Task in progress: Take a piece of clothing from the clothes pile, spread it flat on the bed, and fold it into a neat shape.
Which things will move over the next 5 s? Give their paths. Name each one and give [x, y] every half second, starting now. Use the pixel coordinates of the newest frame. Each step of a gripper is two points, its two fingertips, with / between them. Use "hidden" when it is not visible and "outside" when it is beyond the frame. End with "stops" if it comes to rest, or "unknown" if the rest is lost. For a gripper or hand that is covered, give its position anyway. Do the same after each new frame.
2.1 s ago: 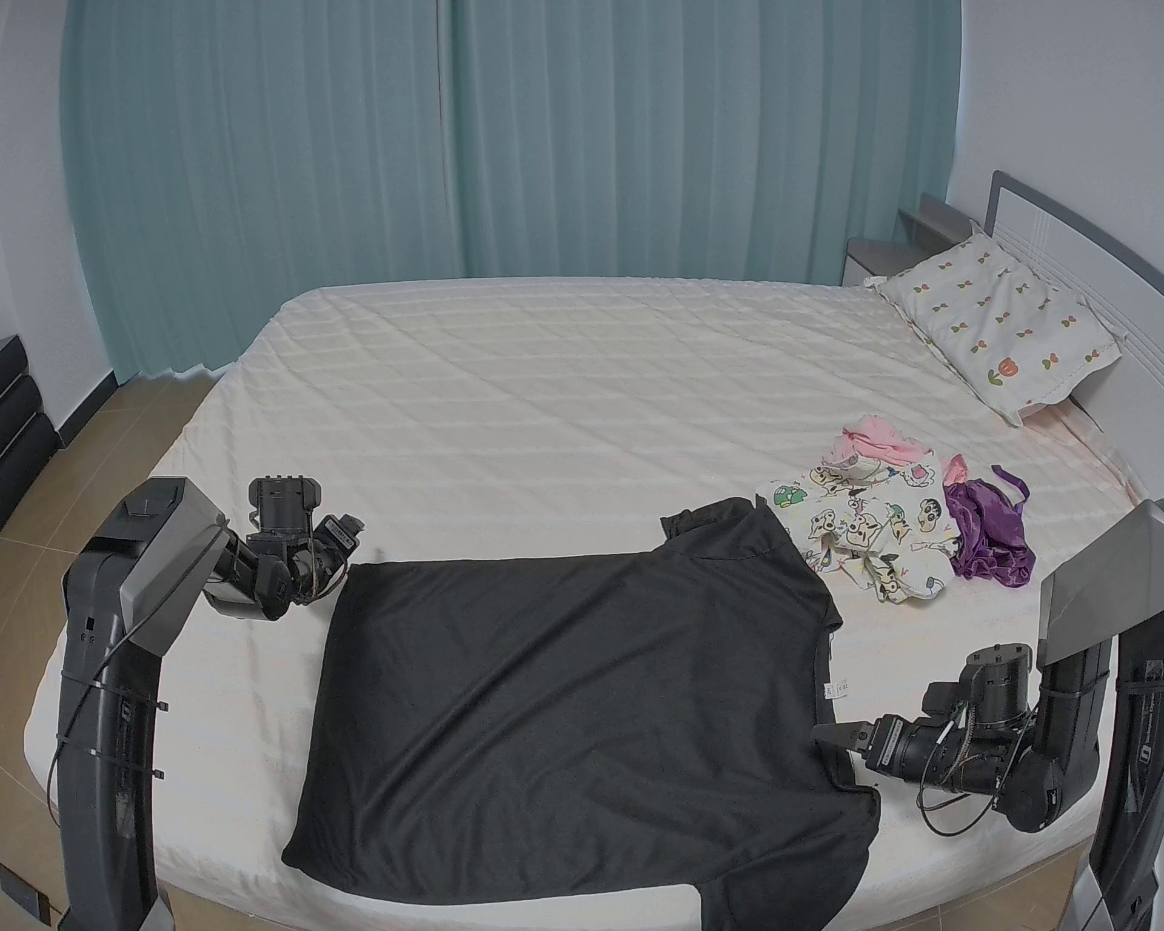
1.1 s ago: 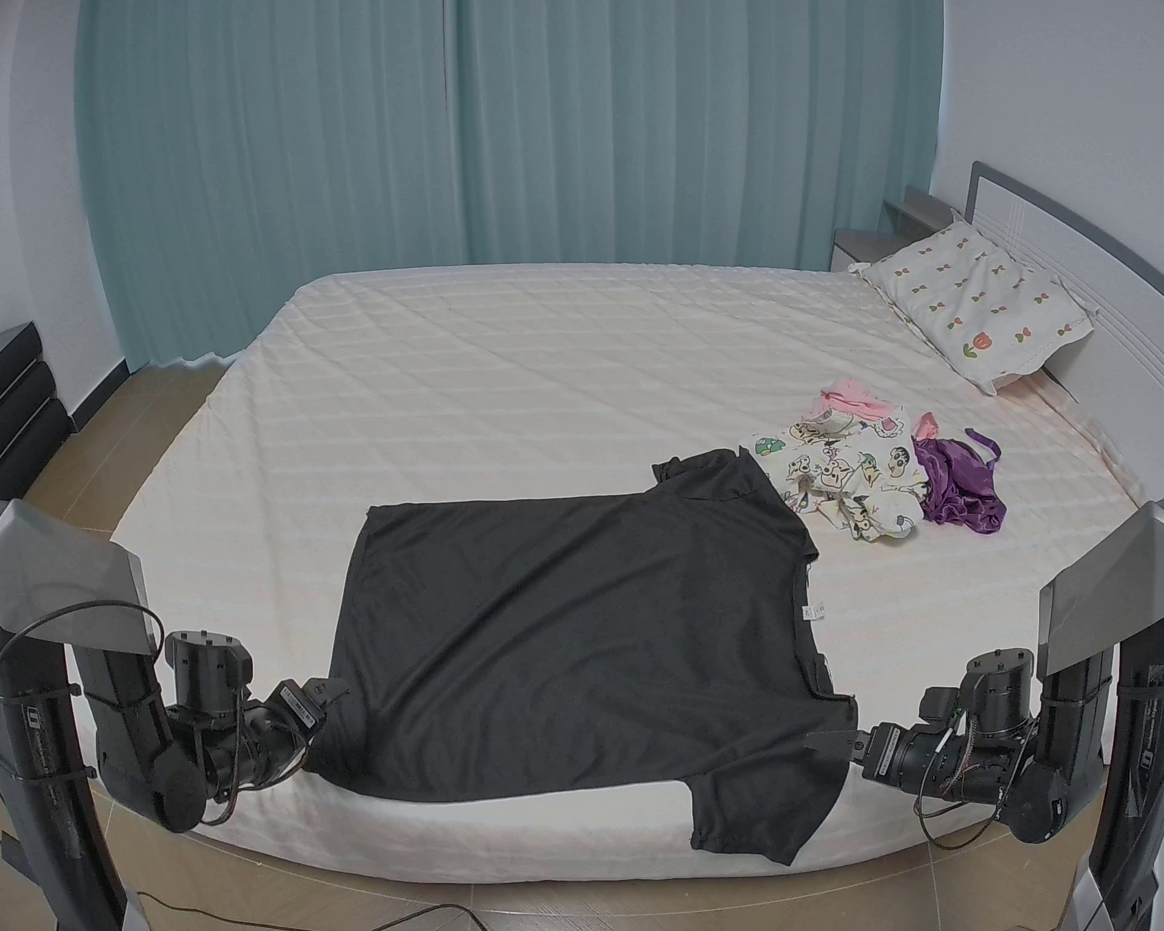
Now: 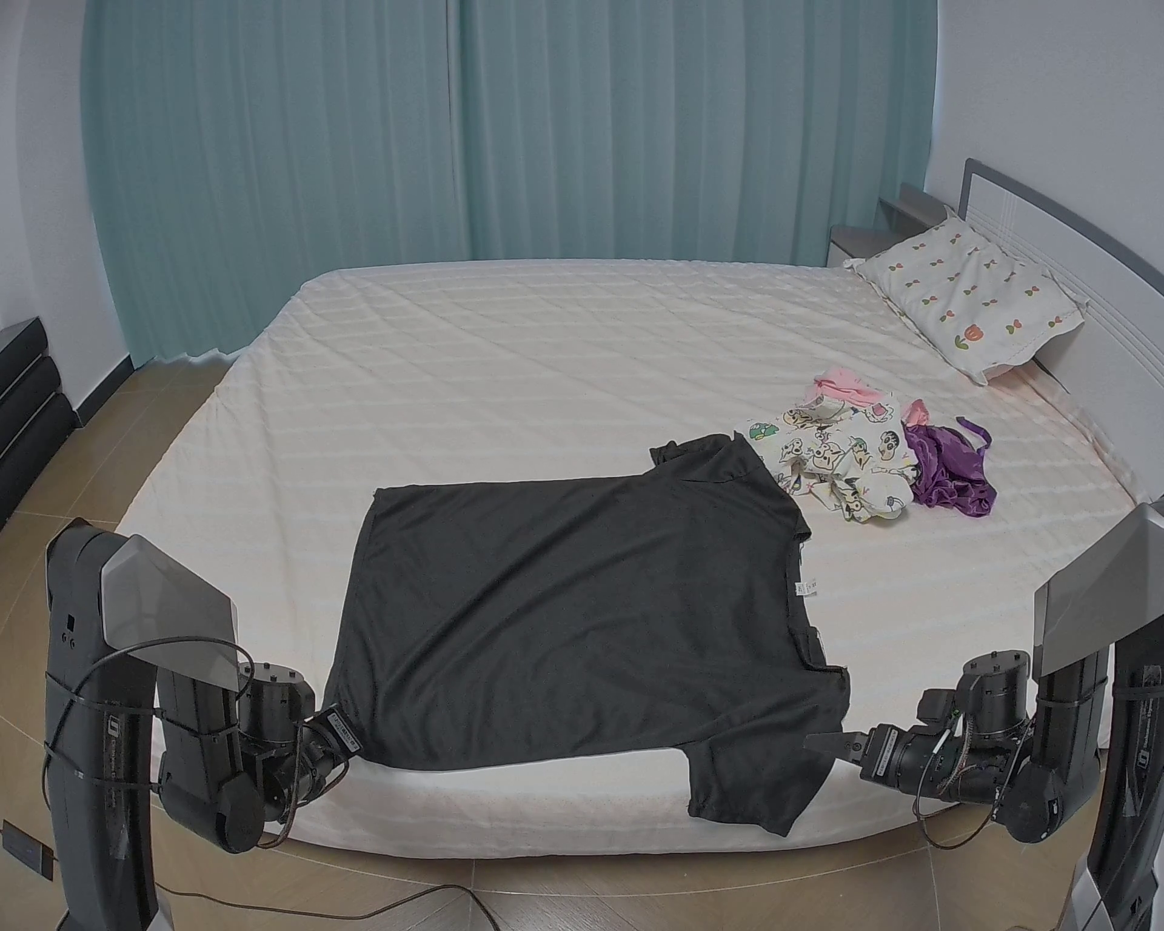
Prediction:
robot's left gripper: [331, 733]/[351, 721] [336, 704]/[339, 701] [331, 693]/[333, 690] [330, 693]/[333, 690] [331, 694]/[333, 691] [330, 695]/[333, 691] [330, 696]/[332, 693] [330, 695]/[333, 692] [330, 695]/[333, 691] [330, 696]/[332, 692] [325, 709]/[328, 706]
robot's right gripper: [809, 739]/[859, 758] [800, 709]/[850, 731] [796, 688]/[847, 713] [816, 646]/[819, 648] [789, 613]/[828, 629] [806, 684]/[858, 706] [789, 761]/[846, 772] [768, 770]/[828, 777] [768, 746]/[824, 754] [803, 745]/[807, 746] [840, 788]/[844, 788]

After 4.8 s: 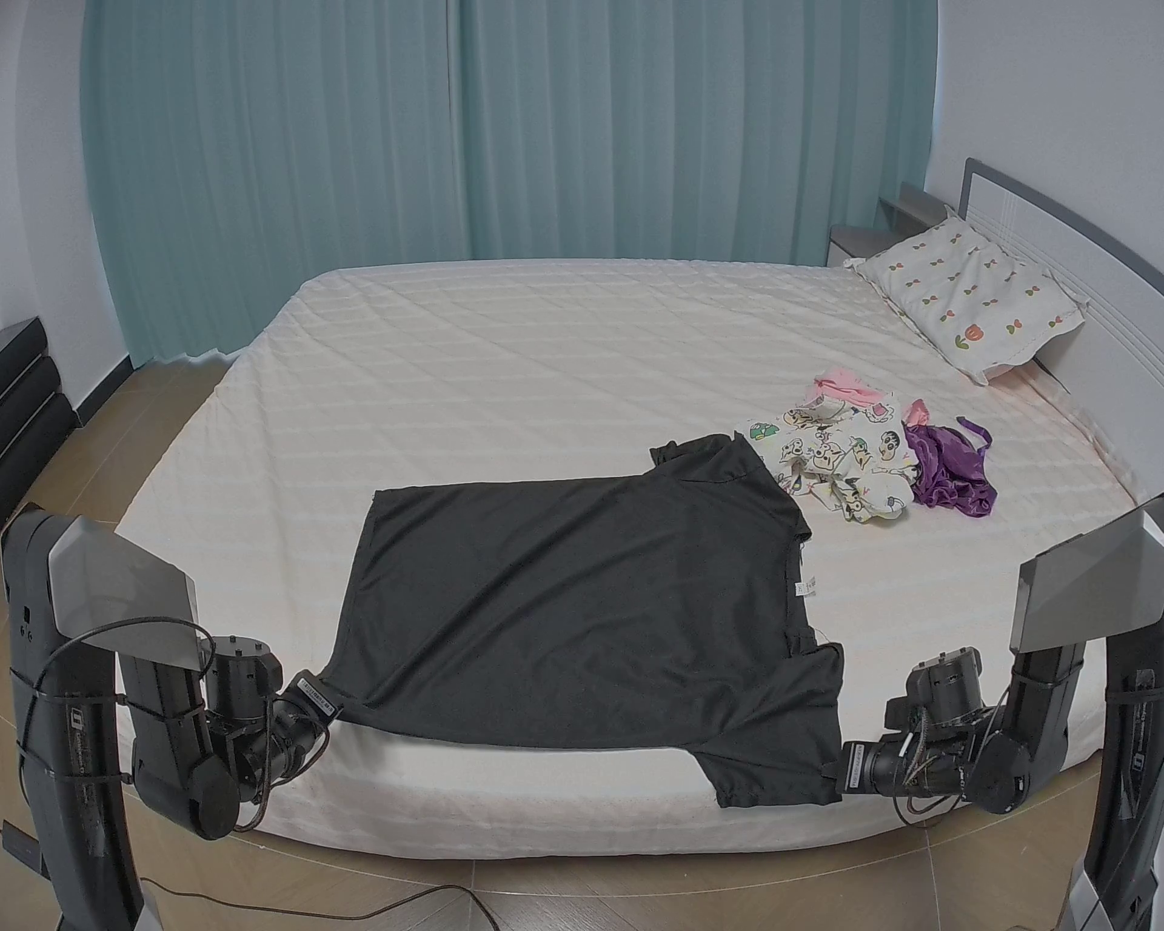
black t-shirt: [593, 615] [596, 629] [591, 647] [584, 654] [578, 654] [572, 653] [574, 643] [578, 632] stops
robot's left gripper: [328, 699]/[331, 696] [320, 722]/[324, 720] [308, 769]/[311, 767] [306, 801]/[310, 799] [307, 837]/[312, 836] [307, 761]/[311, 759] [307, 714]/[312, 713] [308, 679]/[312, 677] [298, 681]/[302, 679] [306, 670]/[310, 668] [329, 654]/[333, 651]
robot's right gripper: [825, 766]/[828, 767] [850, 809]/[854, 809] [853, 830]/[856, 830] [860, 840]/[864, 840] [867, 835]/[871, 834] [852, 734]/[856, 735] [836, 640]/[840, 641] [833, 594]/[836, 595] [831, 578]/[835, 579] [819, 574]/[822, 575] [805, 576]/[809, 577]

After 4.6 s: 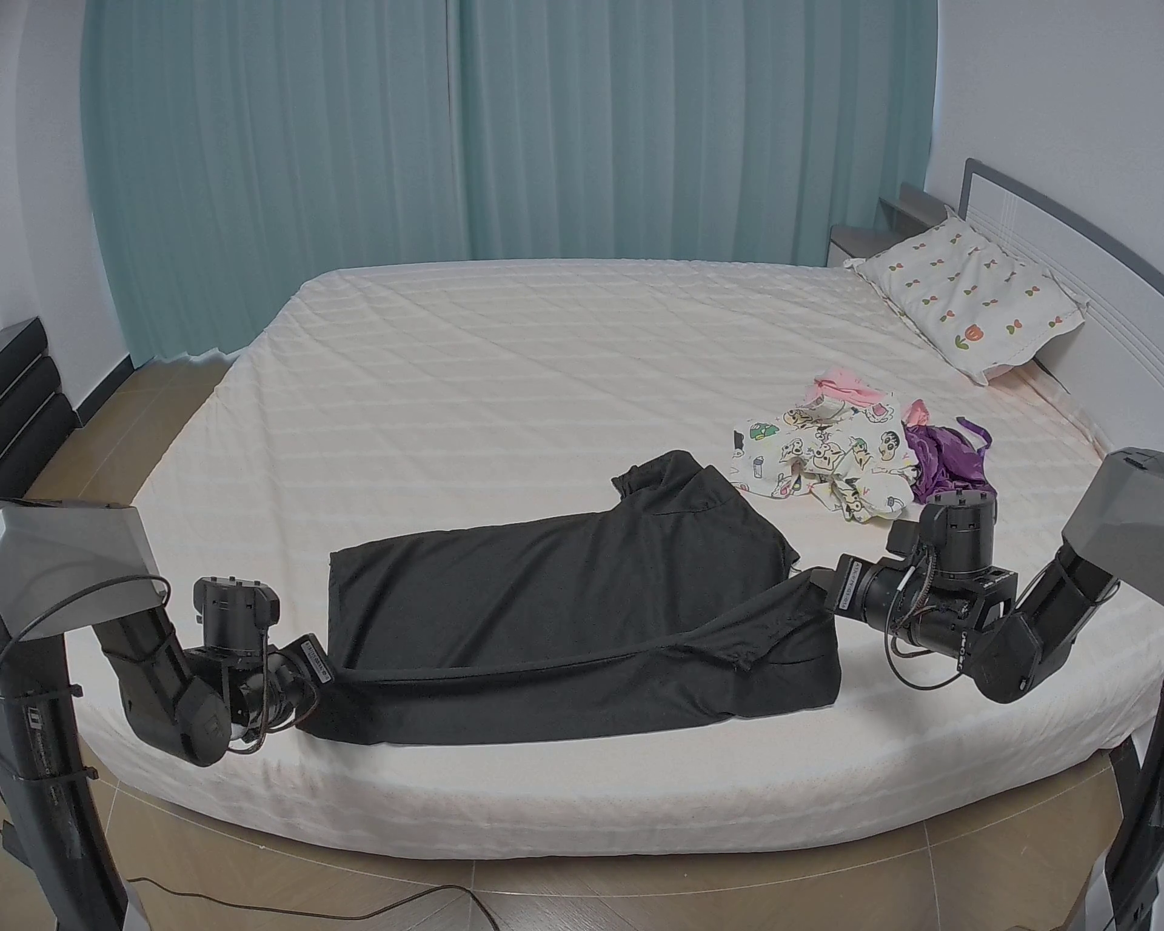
robot's left gripper: [311, 666]/[315, 664] [332, 655]/[336, 653] [309, 674]/[365, 634] [317, 684]/[358, 625] [317, 688]/[358, 628] [317, 692]/[359, 633] stops
robot's right gripper: [816, 574]/[819, 575] [802, 581]/[805, 582] [765, 585]/[819, 617] [739, 608]/[789, 657] [714, 612]/[772, 656] [709, 626]/[773, 663] [749, 645]/[753, 647] [752, 657]/[756, 659] [727, 671]/[792, 699] [751, 645]/[820, 677] [778, 665]/[791, 671]

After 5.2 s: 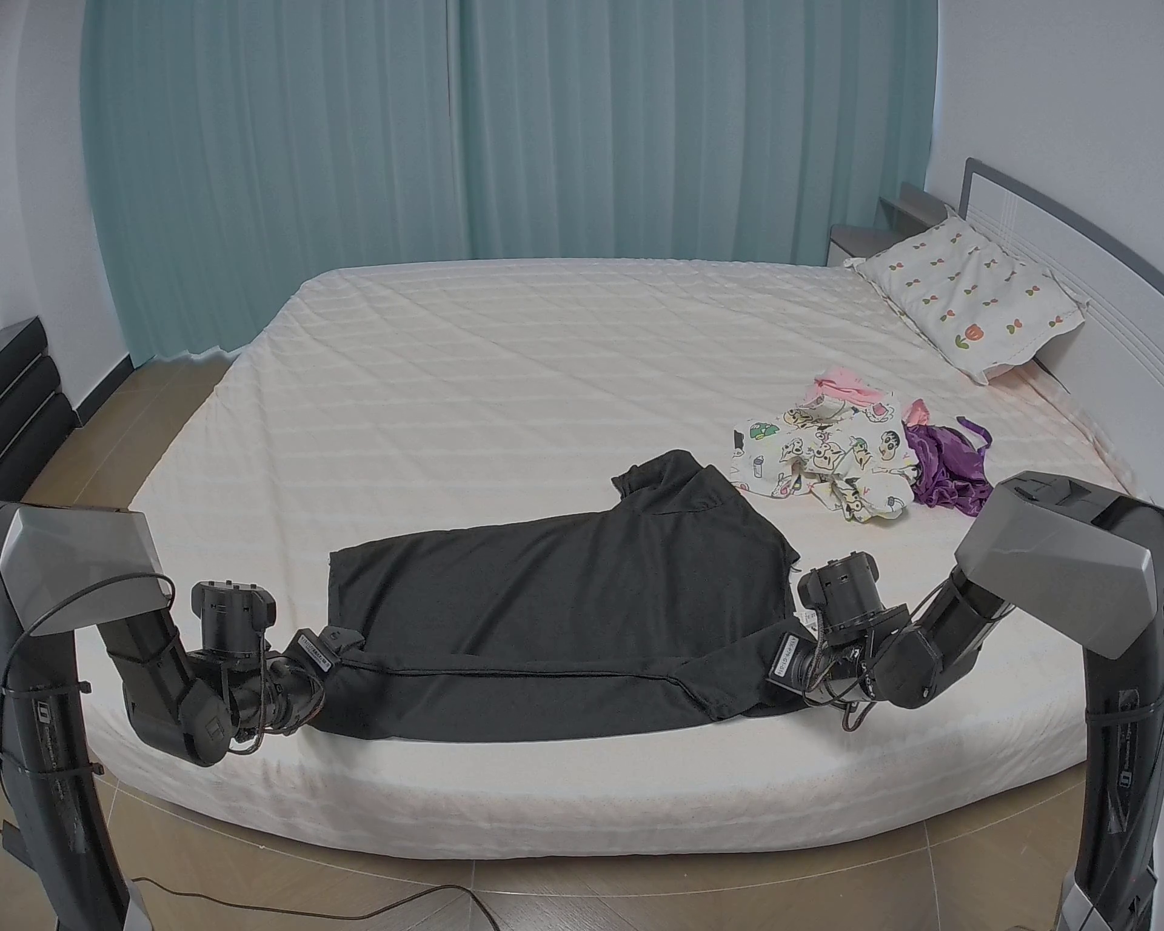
robot's left gripper: [318, 698]/[359, 640] [318, 698]/[360, 640] [318, 698]/[359, 640] [318, 698]/[359, 640] [318, 698]/[359, 640] [318, 676]/[358, 617] [341, 667]/[390, 614] [341, 638]/[394, 590] [306, 614]/[350, 560] [308, 684]/[360, 644] [319, 690]/[333, 683]
robot's right gripper: [786, 673]/[790, 674] [808, 670]/[812, 671] [797, 672]/[827, 683] [757, 620]/[822, 654] [772, 632]/[786, 640] [793, 623]/[796, 625] [763, 608]/[819, 648] [773, 602]/[829, 645] [782, 596]/[835, 642] [784, 613]/[837, 657] [780, 615]/[834, 659]

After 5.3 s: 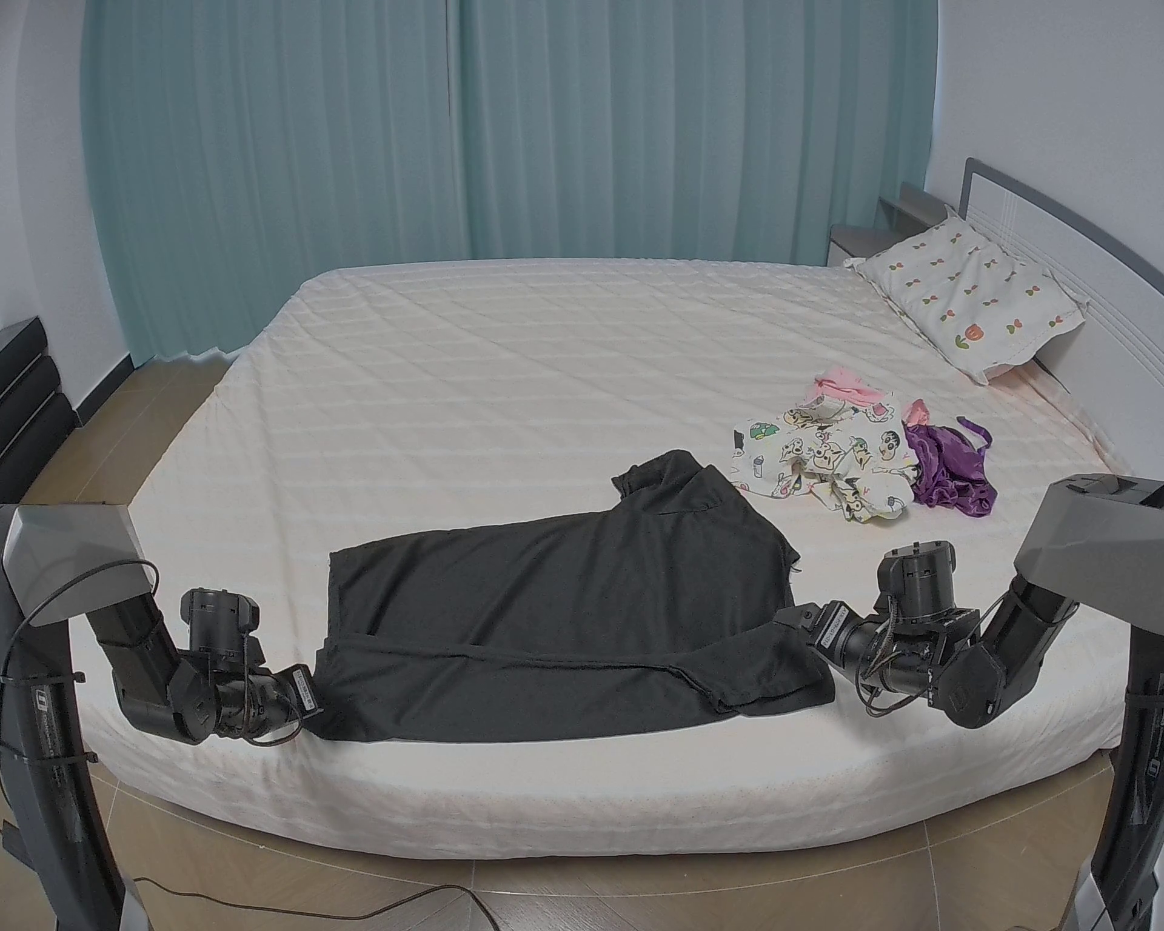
black t-shirt: [573, 624] [573, 624] [573, 624] [573, 651] [573, 694] [573, 711] stops
robot's left gripper: [310, 701]/[314, 700] [301, 711]/[309, 708] [278, 693]/[330, 650] [276, 673]/[326, 626] [290, 696]/[344, 658] [285, 731]/[347, 713] [281, 751]/[345, 740] [307, 757]/[322, 756] [308, 755]/[312, 754] stops
robot's right gripper: [780, 616]/[834, 660] [780, 616]/[834, 660] [789, 597]/[841, 643] [786, 603]/[837, 649] [785, 626]/[840, 664] [781, 646]/[837, 681] [779, 652]/[836, 685] [775, 660]/[835, 685] [762, 690]/[826, 692] [766, 713]/[807, 709] [798, 698]/[802, 698]

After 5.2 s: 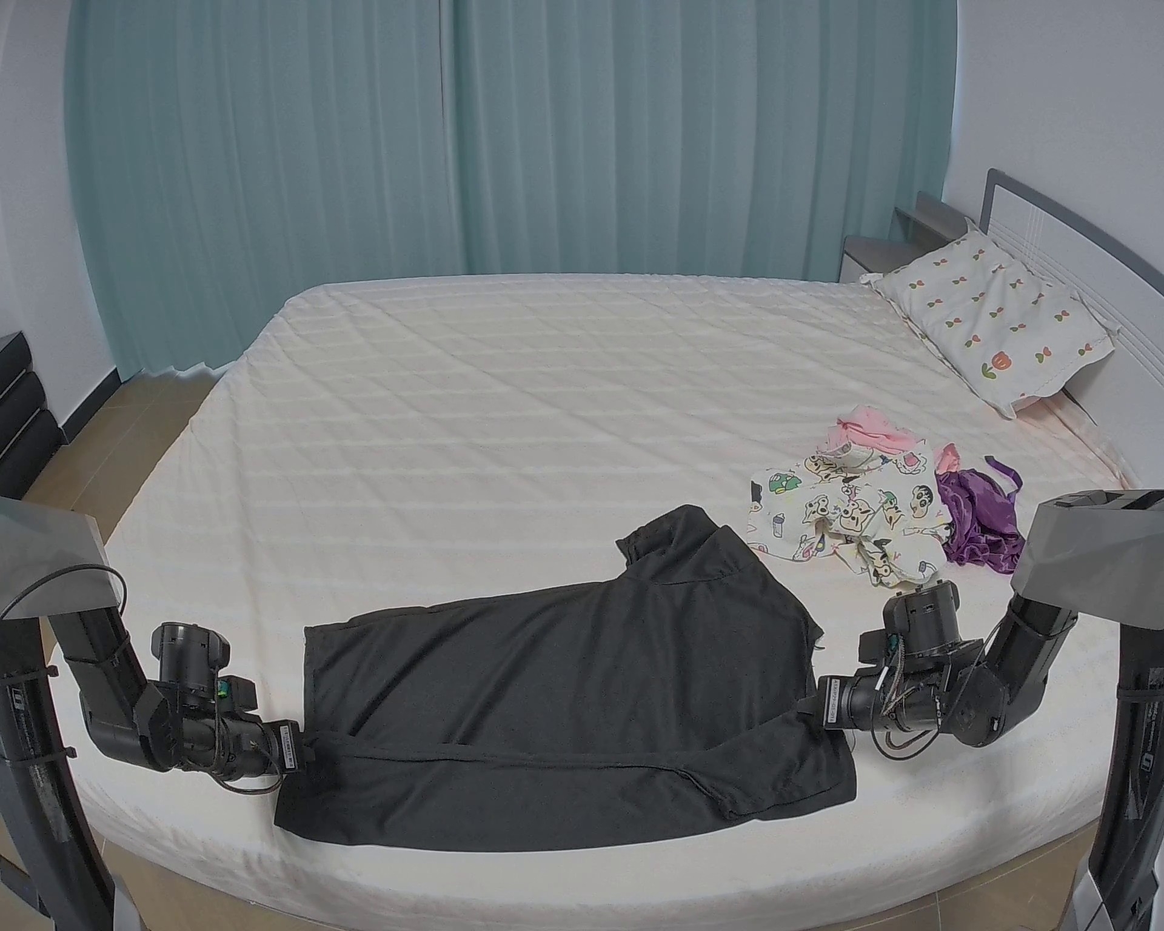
black t-shirt: [573, 709] [573, 709] [573, 709] [573, 706] [573, 704] [573, 704] [573, 714] [573, 728] [573, 740] stops
robot's left gripper: [308, 755]/[311, 754] [308, 755]/[311, 754] [308, 755]/[311, 754] [308, 755]/[311, 755] [302, 756]/[306, 756] [273, 758]/[338, 749] [278, 728]/[336, 700] [278, 714]/[333, 678] [282, 675]/[335, 639] [288, 677]/[343, 643] [312, 660]/[315, 658]
robot's right gripper: [801, 703]/[805, 703] [770, 700]/[832, 702] [775, 718]/[814, 716] [812, 685]/[815, 686] [812, 681]/[815, 682] [788, 673]/[838, 679] [795, 627]/[849, 658] stops

